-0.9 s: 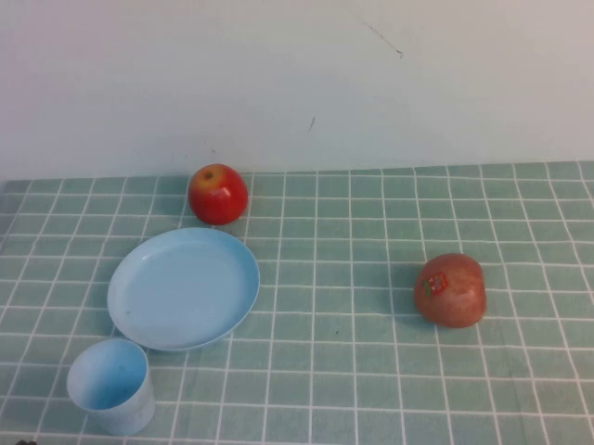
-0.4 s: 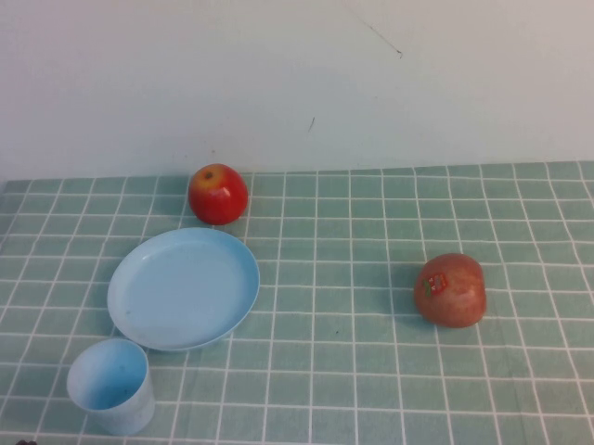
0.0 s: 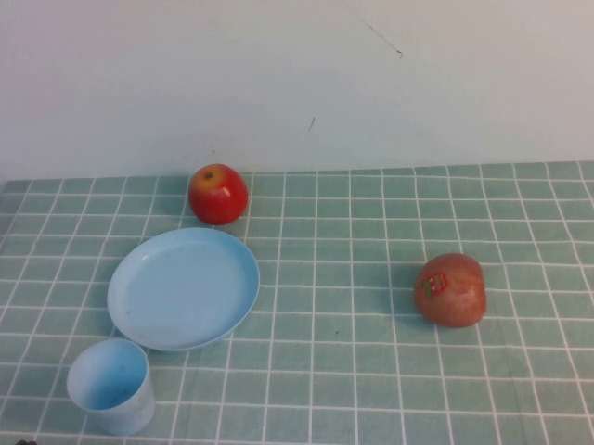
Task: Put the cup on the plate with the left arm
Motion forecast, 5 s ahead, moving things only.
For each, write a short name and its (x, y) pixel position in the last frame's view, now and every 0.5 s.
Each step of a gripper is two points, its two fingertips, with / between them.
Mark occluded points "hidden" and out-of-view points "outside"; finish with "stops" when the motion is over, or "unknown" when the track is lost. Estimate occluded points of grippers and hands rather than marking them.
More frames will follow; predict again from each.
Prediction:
light blue cup: (111, 387) (111, 387) (111, 387) (111, 387) (111, 387) (111, 387) (111, 387) (113, 382) (123, 373) (139, 257) (163, 254)
robot's left gripper: outside outside outside outside outside (25, 300)/(25, 300) (24, 345)/(57, 341) (72, 335)/(101, 333) (94, 349)/(106, 349) (106, 228)/(107, 228) (142, 235)/(143, 235)

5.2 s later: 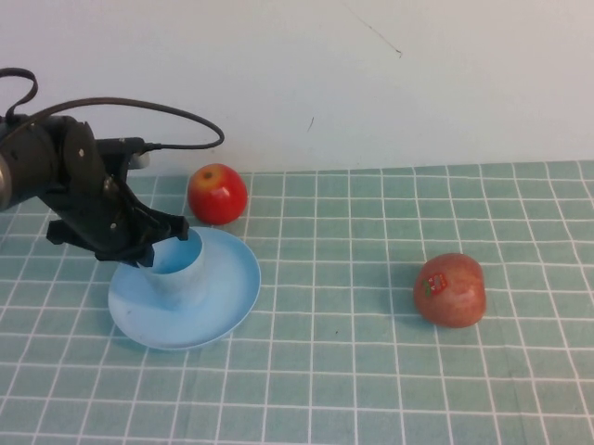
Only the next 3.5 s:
robot's left gripper: (147, 249)/(151, 248) (118, 203)/(141, 202) (143, 138)/(143, 138) (74, 106)/(74, 106) outside outside outside outside

